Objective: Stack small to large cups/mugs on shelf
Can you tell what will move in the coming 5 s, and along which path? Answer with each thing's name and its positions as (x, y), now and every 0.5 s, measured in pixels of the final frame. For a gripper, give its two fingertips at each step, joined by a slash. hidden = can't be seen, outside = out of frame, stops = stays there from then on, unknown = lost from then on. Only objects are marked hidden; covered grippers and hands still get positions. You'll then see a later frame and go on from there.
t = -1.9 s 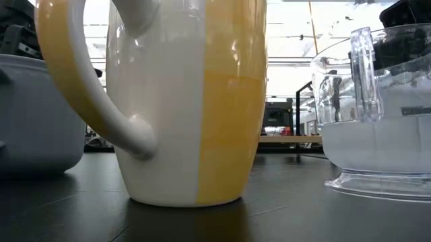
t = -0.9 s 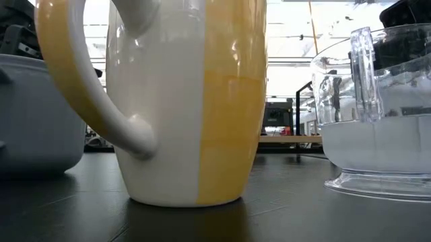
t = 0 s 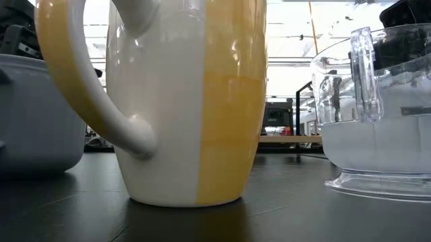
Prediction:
right gripper: (349, 55)/(354, 73) (349, 55)/(354, 73) (349, 55)/(354, 73) (349, 55)/(354, 73) (349, 55)/(354, 73) (348, 51)/(354, 71) (346, 25)/(354, 51) (332, 11)/(344, 46) (321, 18)/(336, 31) (312, 26)/(329, 15) (310, 17)/(323, 8)

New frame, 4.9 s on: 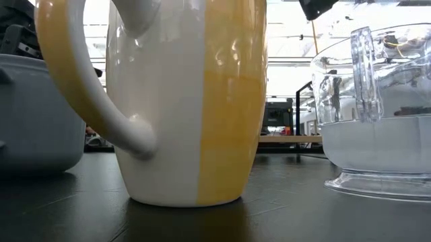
right gripper: (309, 20)/(323, 9) (306, 24)/(323, 15) (301, 32)/(323, 24) (305, 55)/(327, 48) (310, 78)/(331, 71) (316, 86)/(338, 82) (319, 85)/(339, 79) (315, 85)/(337, 78) (308, 89)/(334, 80) (309, 93)/(336, 83) (316, 93)/(342, 87)

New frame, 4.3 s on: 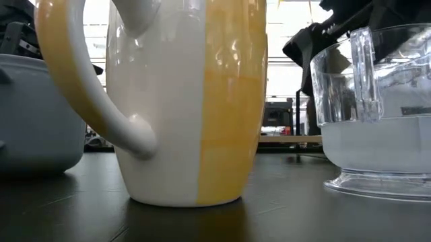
clear plastic footed cup: (385, 111) (385, 111) (385, 111) (388, 110) (394, 96) (369, 56) (318, 34) (278, 35) (273, 59) (261, 64) (253, 59)
right gripper: (306, 93)/(334, 82) (313, 93)/(340, 86) (320, 93)/(345, 89) (325, 93)/(348, 92) (324, 89)/(340, 88) (307, 57)/(320, 55) (273, 27)/(285, 23) (256, 28)/(268, 24) (258, 48)/(270, 45) (250, 52)/(262, 49) (241, 47)/(253, 45)

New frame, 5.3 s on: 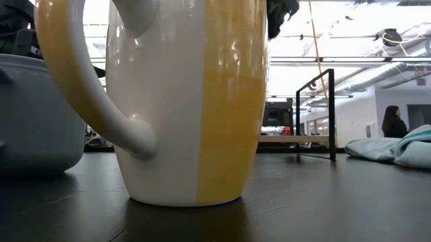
right gripper: (230, 44)/(242, 42) (216, 44)/(228, 42) (203, 46)/(214, 43) (195, 51)/(206, 49) (194, 55)/(205, 53) (192, 59)/(204, 57) (191, 67)/(203, 65) (191, 75)/(203, 73) (191, 78)/(203, 76) (191, 83)/(203, 81) (191, 87)/(203, 85)

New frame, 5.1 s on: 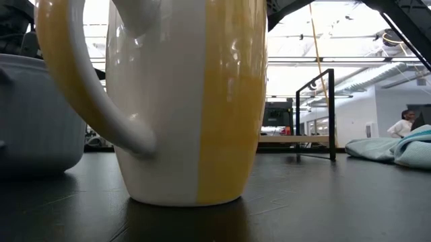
right gripper: (191, 87)/(203, 85) (191, 88)/(203, 86) (191, 90)/(203, 88) (191, 90)/(203, 88) (190, 91)/(204, 89) (187, 91)/(207, 89) (183, 89)/(212, 87) (182, 81)/(213, 79) (183, 67)/(215, 65) (190, 37)/(224, 35) outside

